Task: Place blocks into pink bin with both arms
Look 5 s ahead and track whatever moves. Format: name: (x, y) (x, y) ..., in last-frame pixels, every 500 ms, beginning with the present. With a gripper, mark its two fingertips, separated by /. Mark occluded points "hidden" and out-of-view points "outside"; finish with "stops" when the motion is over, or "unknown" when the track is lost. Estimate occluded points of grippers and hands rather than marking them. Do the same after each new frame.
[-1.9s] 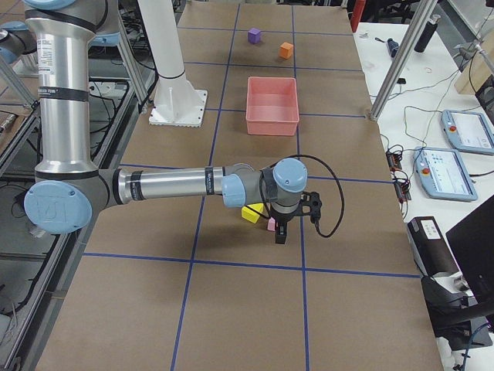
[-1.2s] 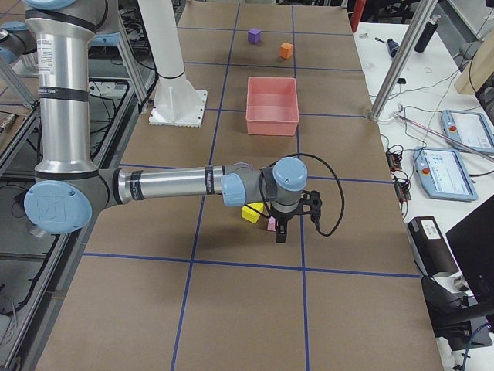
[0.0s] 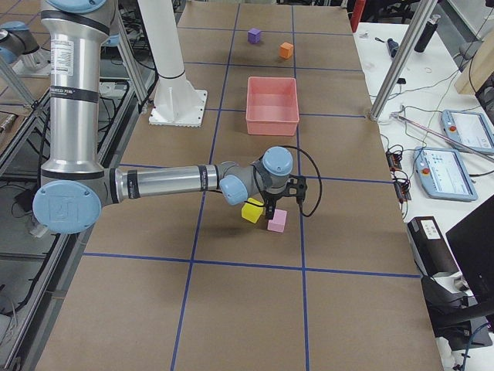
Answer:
yellow block: (252, 212) (252, 212) (252, 212) (252, 212) (252, 212) (252, 212) (254, 207) (258, 197) (262, 181) (267, 149) (272, 118)
robot's left gripper: outside/(278, 2) outside/(278, 1) outside/(278, 1) outside/(278, 1) outside/(278, 1) outside/(278, 1) outside/(278, 1) outside/(278, 4) (274, 7)/(270, 13) (267, 16)/(264, 21) (266, 18)/(262, 23)
robot's right gripper: (270, 192)/(267, 213) (265, 195)/(259, 214) (258, 197)/(251, 216) (253, 200)/(247, 218) (254, 199)/(247, 216) (255, 200)/(247, 217) (256, 200)/(248, 217) (255, 202)/(249, 214) (265, 177)/(261, 189) (282, 138)/(279, 150) (284, 105)/(280, 116)

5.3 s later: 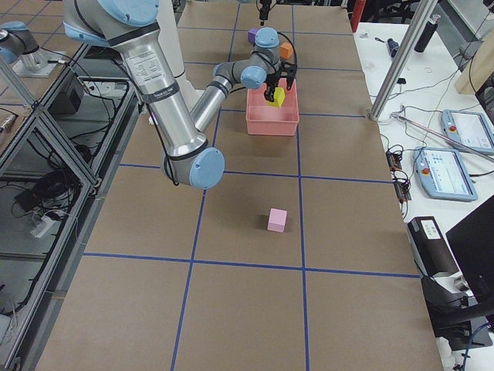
yellow block: (276, 97) (272, 102) (269, 108) (266, 112) stops
purple block: (254, 36) (254, 36) (254, 36) (254, 36) (256, 36) (265, 40) (272, 47) (270, 63) (270, 84) (271, 101) (271, 103)
robot's left gripper: (266, 19)/(262, 24) (263, 25)/(259, 30) (258, 28)/(253, 33) (257, 30)/(252, 35) (256, 32)/(253, 36) (261, 38)/(260, 40) (271, 42)/(273, 43) (272, 59)/(275, 61) (268, 73)/(270, 77) stops
robot's right gripper: (277, 92)/(273, 103) (267, 93)/(263, 103) (265, 91)/(259, 106) (269, 89)/(263, 104) (280, 99)/(276, 115) (287, 138)/(288, 155) (290, 180)/(293, 198) (289, 202)/(290, 223) (286, 220)/(287, 243) (282, 204)/(277, 225) (277, 208)/(273, 227)

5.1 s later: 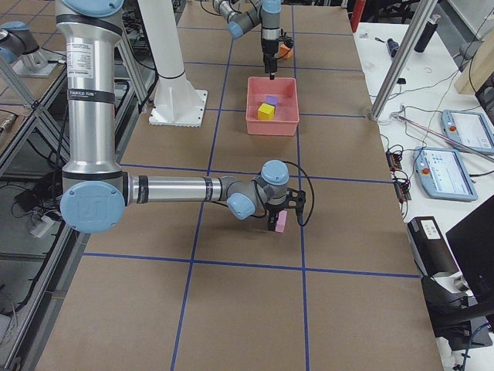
pink block: (277, 220) (283, 194) (290, 159) (290, 132) (283, 114) (279, 110) (278, 114) stops
robot's left gripper: (267, 74)/(271, 80) (268, 72)/(272, 78) (268, 56)/(268, 63) (278, 39)/(276, 47) (284, 35)/(281, 43) (286, 36)/(282, 44) (289, 38)/(284, 46) (291, 40)/(285, 48) (292, 42)/(285, 50) (291, 44)/(285, 51) (286, 48)/(282, 52)
robot's right gripper: (277, 208)/(273, 227) (279, 209)/(276, 222) (295, 169)/(291, 181) (287, 112)/(282, 122) (279, 99)/(274, 108) (279, 101)/(274, 110) (279, 103)/(274, 113) (279, 102)/(273, 115) (281, 104)/(275, 118) (285, 108)/(279, 124) (292, 114)/(286, 131)

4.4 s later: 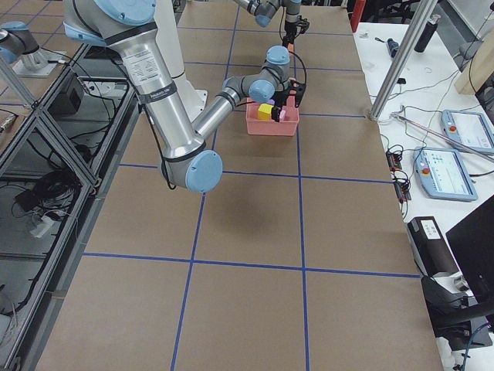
orange block: (286, 50) (284, 51) (282, 51) (279, 55) (270, 76) (261, 94) stops
robot's left gripper: (291, 44)/(285, 51) (288, 47)/(284, 52) (284, 47)/(282, 50) (279, 53)/(279, 55) (267, 71)/(267, 75) (266, 69)/(266, 74) (273, 39)/(270, 44) (278, 9)/(274, 15) outside/(276, 3) stops
robot's right gripper: (284, 107)/(278, 122) (290, 112)/(283, 128) (297, 128)/(293, 145) (293, 143)/(289, 161) (292, 144)/(288, 163) (292, 145)/(288, 163) (291, 162)/(289, 182) (278, 199)/(279, 222) (264, 221)/(267, 247) (262, 220)/(264, 246) (267, 214)/(269, 240)

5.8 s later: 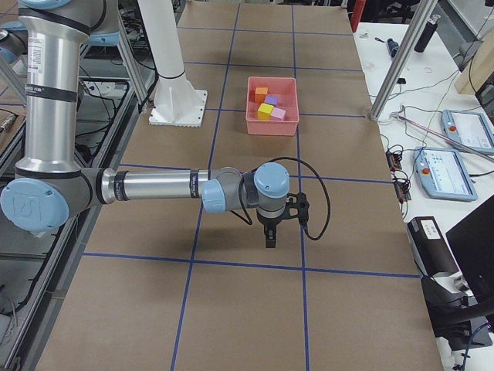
robot's right gripper: (269, 216)/(271, 242) (268, 215)/(269, 241) (270, 216)/(271, 241) (270, 218)/(271, 244) (271, 217)/(272, 244) (270, 218)/(271, 244) (274, 217)/(275, 243) (285, 215)/(286, 241) (286, 213)/(287, 239) (286, 213)/(287, 239) (286, 210)/(287, 235)

